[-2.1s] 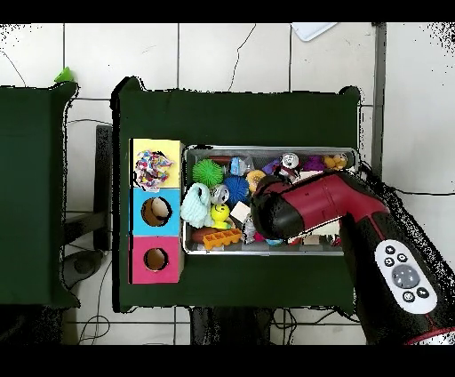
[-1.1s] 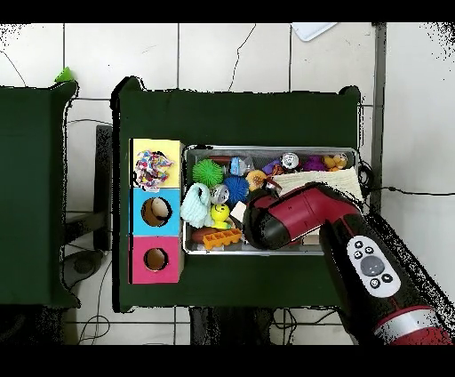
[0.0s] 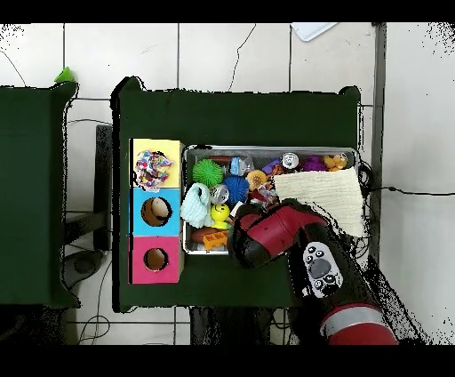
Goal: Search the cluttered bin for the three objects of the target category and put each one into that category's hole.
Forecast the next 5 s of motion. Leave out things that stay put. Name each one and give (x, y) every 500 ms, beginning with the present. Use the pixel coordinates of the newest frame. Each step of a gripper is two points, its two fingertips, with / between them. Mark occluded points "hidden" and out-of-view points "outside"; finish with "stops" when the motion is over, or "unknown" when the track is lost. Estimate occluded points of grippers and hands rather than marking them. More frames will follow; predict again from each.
crumpled colorful paper: (264, 197) (264, 197) (264, 197) (265, 197) (267, 196) (271, 196) (273, 196) (275, 196) (279, 196) (276, 197) (273, 197)
gripper: (250, 201)/(254, 190) (256, 205)/(260, 194) (263, 204)/(266, 192) (262, 200)/(265, 189) (269, 199)/(272, 188) (276, 199)/(279, 188) (276, 200)/(280, 190) (276, 200)/(281, 189) (278, 196)/(284, 187) (276, 197)/(283, 187) (271, 198)/(279, 189)

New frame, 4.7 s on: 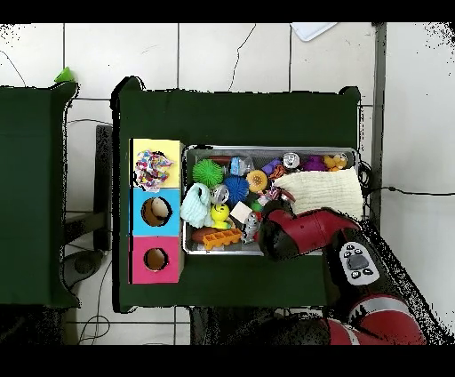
crumpled colorful paper: (274, 197) (271, 198) (269, 198) (265, 199) (262, 200) (260, 201) (254, 204) (242, 211) (232, 214) (231, 214) (227, 219)
light blue cloth: (196, 205) (196, 205) (196, 205) (196, 205) (196, 205) (196, 205) (196, 204) (196, 198) stops
yellow smiley toy: (220, 216) (220, 216) (220, 216) (219, 216) (218, 216) (217, 216) (216, 216) (212, 216) stops
wooden cube: (241, 212) (241, 212) (241, 212) (239, 214) (237, 214) (237, 214) (234, 215) (227, 218) (222, 222) stops
blue spiky ball: hidden hidden hidden hidden hidden hidden hidden (258, 213) (251, 213) (250, 213) (244, 215)
crushed silver can: (250, 228) (250, 228) (249, 229) (248, 230) (247, 231) (247, 232) (245, 233) (240, 234) hidden hidden hidden
gripper: (273, 198)/(281, 188) (270, 199)/(277, 189) (268, 199)/(276, 190) (262, 201)/(270, 192) (259, 201)/(267, 193) (258, 198)/(258, 198) (253, 201)/(254, 200) (240, 206)/(240, 206) (234, 209)/(234, 209) (233, 210)/(234, 209) (230, 212)/(231, 212)

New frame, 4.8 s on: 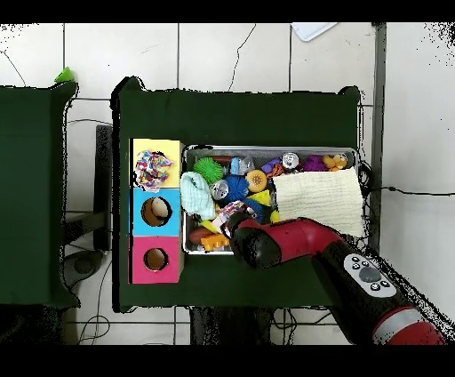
crumpled colorful paper: (231, 215) (220, 225) (210, 233) (203, 234) (200, 235) (199, 237) (197, 238) (195, 238) (189, 235) (174, 224) (161, 217)
blue spiky ball: (249, 213) (238, 218) (230, 221) (248, 210) (257, 211) (259, 213) (259, 213) (259, 213) (259, 213) hidden hidden
gripper: (231, 211)/(232, 210) (223, 219)/(224, 218) (209, 232)/(210, 231) (202, 236)/(211, 225) (205, 233)/(205, 233) (202, 234)/(202, 234) (199, 235)/(199, 235) (201, 236)/(201, 236) (196, 237)/(196, 237) (183, 224)/(183, 224) (172, 217)/(172, 217)

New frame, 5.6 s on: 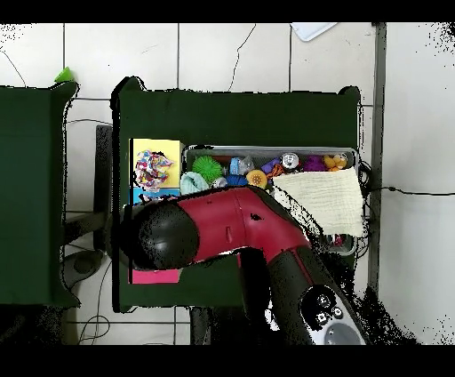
crumpled colorful paper: hidden (121, 216) hidden (121, 206) (121, 200) (118, 193) (127, 184) (138, 181) (143, 180) (143, 181) (138, 186)
gripper: (160, 215)/(160, 215) (135, 217)/(135, 217) (127, 222)/(127, 222) (132, 211)/(132, 211) (133, 202)/(133, 202) (131, 193)/(131, 193) (138, 185)/(138, 185) (144, 183)/(144, 183) (148, 184)/(148, 184) (149, 183)/(149, 183) (144, 189)/(144, 189)

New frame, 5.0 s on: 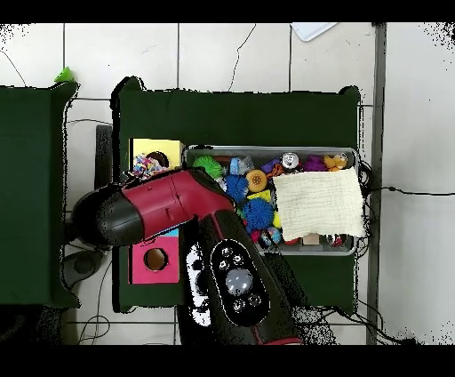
crumpled colorful paper: (138, 186) (137, 186) (137, 185) (137, 182) (136, 177) (136, 170) (138, 162) (147, 159) (154, 158) stops
gripper: (144, 189)/(144, 189) (143, 188)/(143, 188) (144, 185)/(144, 185) (143, 183)/(143, 183) (143, 177)/(143, 177) (143, 170)/(143, 170) (144, 162)/(144, 162) (155, 162)/(155, 162) (163, 163)/(163, 163) (165, 160)/(165, 160) (167, 161)/(167, 161)

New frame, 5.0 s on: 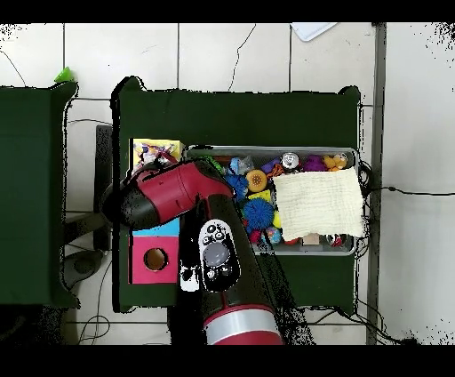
crumpled colorful paper: (156, 157) (158, 153) (157, 147) (159, 144) (158, 144) (142, 147) (131, 154) (134, 157) (140, 159) (144, 165) (135, 173)
gripper: (167, 161)/(167, 161) (167, 159)/(167, 159) (167, 154)/(167, 154) (170, 149)/(170, 149) (169, 149)/(169, 149) (154, 152)/(154, 152) (140, 161)/(140, 161) (144, 164)/(144, 164) (150, 164)/(150, 164) (156, 171)/(156, 171) (154, 175)/(154, 175)

